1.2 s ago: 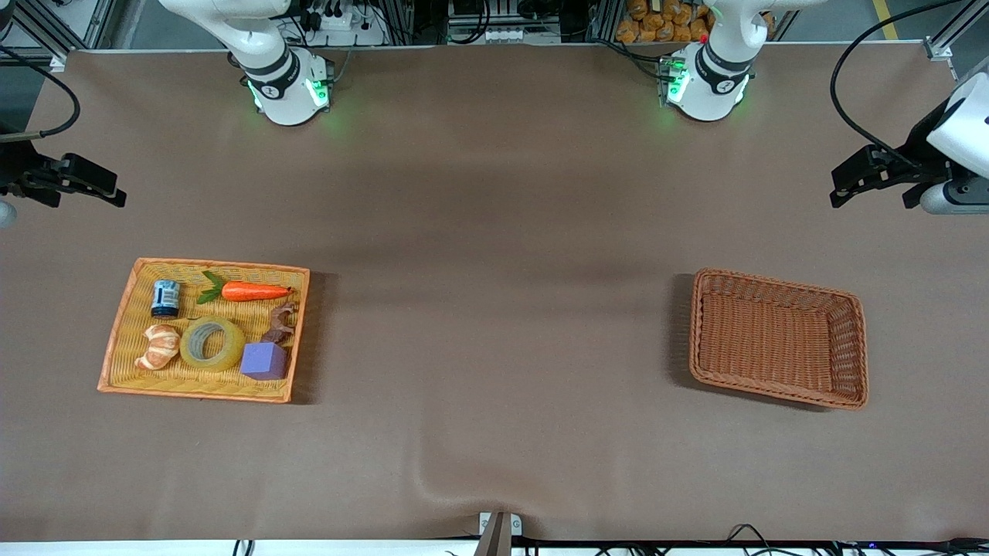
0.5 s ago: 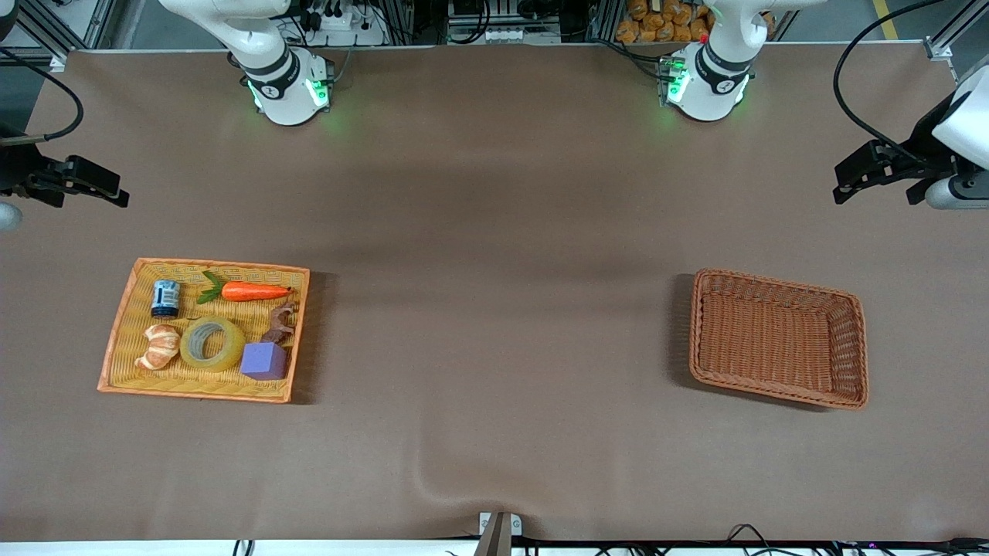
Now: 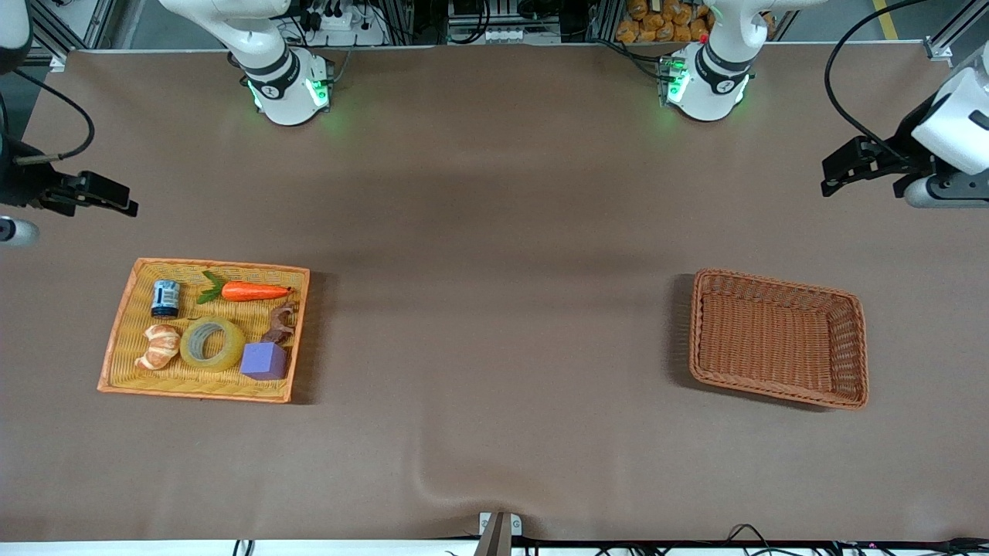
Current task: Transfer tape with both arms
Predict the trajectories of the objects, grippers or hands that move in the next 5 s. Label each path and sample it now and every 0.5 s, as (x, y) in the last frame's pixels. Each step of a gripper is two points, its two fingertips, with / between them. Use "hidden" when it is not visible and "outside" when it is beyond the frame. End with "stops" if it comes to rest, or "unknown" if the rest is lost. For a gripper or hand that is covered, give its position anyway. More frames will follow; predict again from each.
yellow tape roll: (212, 344) (212, 344) (212, 344) (214, 341) (213, 333) (217, 322) (320, 297) (395, 297) (471, 297) (516, 297) (516, 297)
robot's left gripper: (827, 191)/(893, 191) (822, 187)/(887, 188) (823, 186)/(889, 186) (823, 185)/(889, 186) (822, 185)/(888, 185) (825, 183)/(891, 183) (826, 184)/(891, 183) (817, 185)/(881, 186) (773, 208)/(835, 213) (617, 273)/(667, 273) (531, 290)/(573, 285)
robot's right gripper: (78, 212)/(135, 211) (116, 286)/(164, 285) (168, 335)/(210, 331) (171, 337)/(206, 331) (189, 336)/(198, 334) (166, 329)/(176, 326) (299, 308)/(309, 304) (464, 292)/(474, 291) (446, 311)/(481, 311) (288, 331)/(334, 325) (118, 312)/(172, 302)

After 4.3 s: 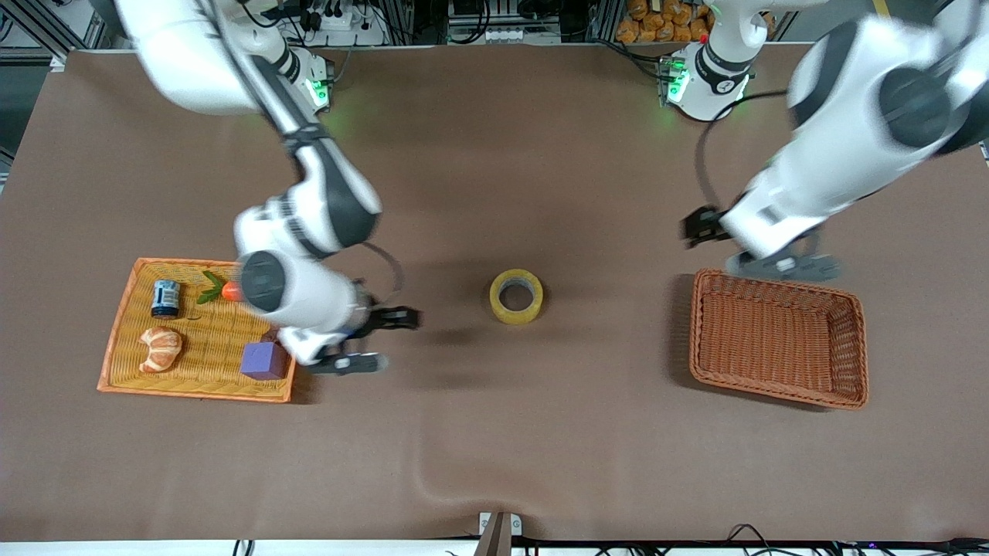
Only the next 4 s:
yellow tape roll: (516, 297) (516, 297) (516, 297) (532, 308) (602, 324) (690, 333) (720, 334) (743, 334) (746, 331)
robot's left gripper: (687, 245)/(742, 249) (548, 286)/(593, 282) (524, 298)/(561, 292) (532, 298)/(548, 296) (616, 321)/(626, 319) (737, 325)/(748, 324) (771, 324)/(781, 324) (782, 337)/(807, 338) (838, 309)/(899, 306)
robot's right gripper: (360, 327)/(405, 324) (181, 326)/(229, 316) (79, 270)/(140, 260) (67, 236)/(129, 232) (60, 206)/(122, 203) (44, 194)/(108, 191) (38, 184)/(103, 181) (47, 186)/(110, 182) (53, 187)/(115, 183)

